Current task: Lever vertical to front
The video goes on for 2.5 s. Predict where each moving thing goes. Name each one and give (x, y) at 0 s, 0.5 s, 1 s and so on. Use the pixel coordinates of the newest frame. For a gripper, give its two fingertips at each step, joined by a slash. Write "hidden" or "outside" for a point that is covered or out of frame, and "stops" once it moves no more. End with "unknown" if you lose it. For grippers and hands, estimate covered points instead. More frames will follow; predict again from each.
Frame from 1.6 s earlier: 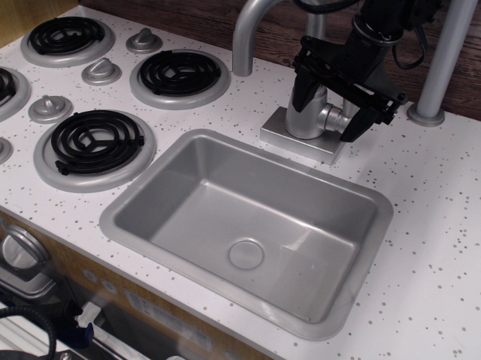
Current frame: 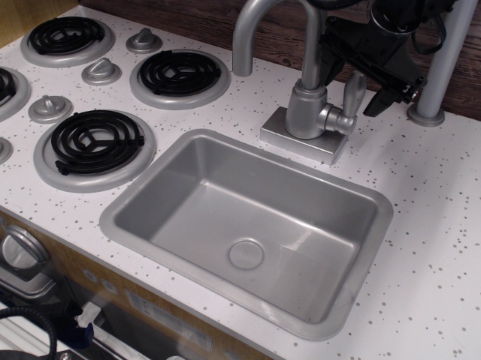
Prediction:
silver faucet lever: (352, 103) (351, 103) (348, 109) (342, 121) (337, 133) (336, 141)
black robot gripper: (324, 85)/(368, 115) (333, 86)/(366, 110) (334, 96)/(357, 113) (323, 119)/(346, 135) (316, 145)/(339, 159) (313, 151)/(339, 166)

